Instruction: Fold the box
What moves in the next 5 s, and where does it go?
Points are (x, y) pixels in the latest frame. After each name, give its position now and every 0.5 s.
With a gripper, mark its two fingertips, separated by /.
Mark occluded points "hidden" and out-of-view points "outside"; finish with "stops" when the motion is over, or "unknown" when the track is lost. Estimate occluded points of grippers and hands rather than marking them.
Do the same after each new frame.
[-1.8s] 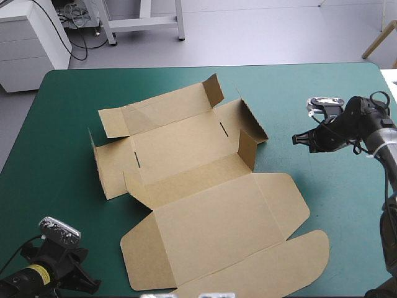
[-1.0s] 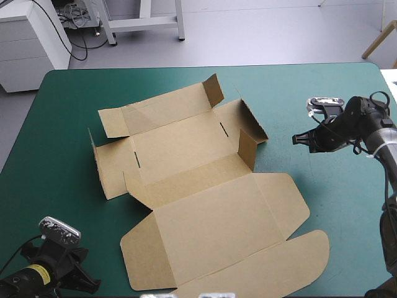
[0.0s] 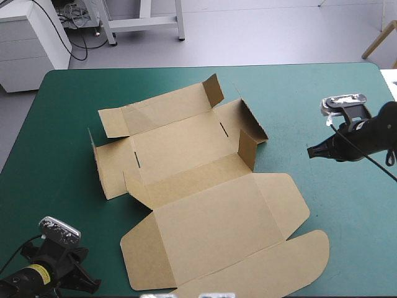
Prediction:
left gripper: (82, 250)/(87, 252) (82, 250)/(87, 252) (82, 250)/(87, 252) (82, 249)/(87, 252) (81, 248)/(86, 251) (81, 248)/(85, 250) (81, 248)/(85, 250) (81, 248)/(85, 250) (81, 248)/(85, 250) (81, 245)/(86, 247) (79, 233)/(84, 235)
right gripper: (329, 153)/(334, 152) (324, 167)/(329, 164) (314, 178)/(329, 170) (297, 174)/(324, 160) (277, 153)/(301, 140) (253, 136)/(271, 126) (241, 145)/(257, 136) (241, 153)/(254, 145) (244, 152)/(249, 150) (245, 151)/(249, 149) (238, 142)/(241, 140)

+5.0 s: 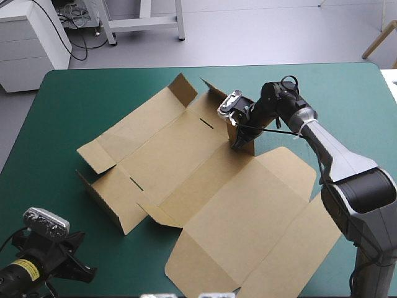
brown cardboard box: (214, 196) (206, 202) (198, 208) (194, 212) stops
left gripper: (79, 233)/(84, 235) (81, 231)/(85, 234) (82, 229)/(87, 232) (83, 228)/(88, 231) (84, 229)/(89, 232) (85, 230)/(89, 233) (85, 230)/(89, 233) (84, 230)/(89, 233) (84, 230)/(89, 233) (84, 229)/(88, 233) (83, 197)/(87, 200)
right gripper: (238, 142)/(241, 140) (222, 146)/(224, 143) (206, 149)/(207, 145) (218, 146)/(221, 141) (276, 130)/(285, 124) (329, 126)/(344, 119) (351, 170)/(371, 167) (337, 221)/(345, 219) (337, 233)/(342, 232) stops

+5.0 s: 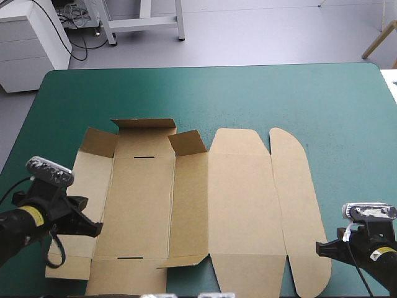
brown cardboard box: (194, 212) (194, 212) (194, 212) (194, 212) (194, 212) (194, 212) (194, 212) (194, 212) (196, 212) (198, 210) (199, 207)
left gripper: (83, 197)/(87, 201) (40, 175)/(43, 178) (6, 162)/(10, 165) (16, 186)/(21, 182) (36, 206)/(47, 196) (62, 225)/(80, 218) (70, 227)/(91, 219) (78, 230)/(101, 220) (86, 228)/(92, 225) (92, 212)/(95, 212) (97, 194)/(100, 195)

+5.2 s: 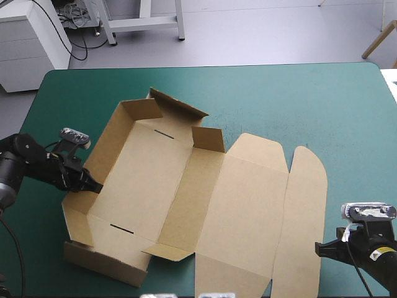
brown cardboard box: (200, 206) (212, 201) (221, 202) (226, 205) (230, 208) (232, 211) (228, 210) stops
left gripper: (99, 187)/(102, 189) (131, 162)/(135, 169) (151, 153)/(154, 163) (168, 147)/(169, 158) (186, 141)/(185, 154) (200, 137)/(197, 150) (196, 137)/(194, 151) stops
right gripper: (337, 230)/(342, 229) (337, 230)/(342, 229) (337, 230)/(342, 229) (337, 230)/(342, 229) (337, 230)/(342, 229) (337, 230)/(342, 229) (332, 230)/(343, 228) (321, 231)/(354, 228) (326, 204)/(364, 202) (327, 133)/(360, 131) (311, 119)/(339, 117)

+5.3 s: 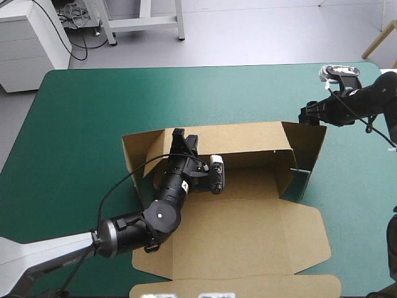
left gripper: (196, 137)/(194, 150) (195, 136)/(193, 150) (194, 136)/(192, 149) (192, 135)/(190, 149) (192, 135)/(190, 149) (192, 135)/(190, 149) (192, 135)/(190, 149) (193, 135)/(191, 149) (194, 135)/(193, 150) (186, 136)/(187, 154) (179, 136)/(182, 157)
right gripper: (300, 120)/(326, 117) (293, 150)/(317, 143) (285, 175)/(309, 165) (279, 179)/(301, 167) (274, 176)/(297, 164) (273, 161)/(295, 152) (272, 162)/(288, 156) (274, 161)/(281, 158) (273, 161)/(279, 158) (270, 158)/(276, 155) (267, 155)/(273, 152)

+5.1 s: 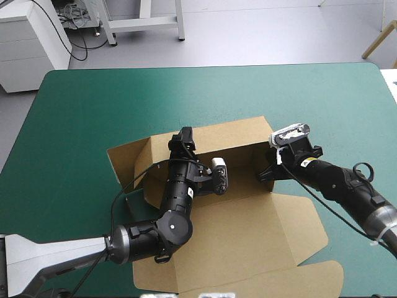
brown cardboard box: (221, 212) (224, 209) (228, 206) (233, 203) (236, 206) (239, 210) (239, 210) (239, 210) (239, 210) (241, 212) (244, 214)
left gripper: (177, 136)/(181, 158) (193, 132)/(195, 156) (159, 111)/(168, 132) (116, 87)/(134, 104) (82, 98)/(95, 107) (60, 120)/(65, 122) (60, 122)/(64, 124) (61, 128)/(65, 130) (61, 133)/(66, 135) (63, 133)/(69, 136) (65, 133)/(72, 137)
right gripper: (266, 155)/(272, 151) (268, 147)/(274, 146) (269, 140)/(274, 139) (270, 133)/(275, 132) (267, 137)/(279, 134) (270, 139)/(289, 133) (285, 125)/(305, 121) (280, 138)/(301, 134) (272, 150)/(293, 145) (271, 153)/(285, 149) (275, 153)/(280, 150)

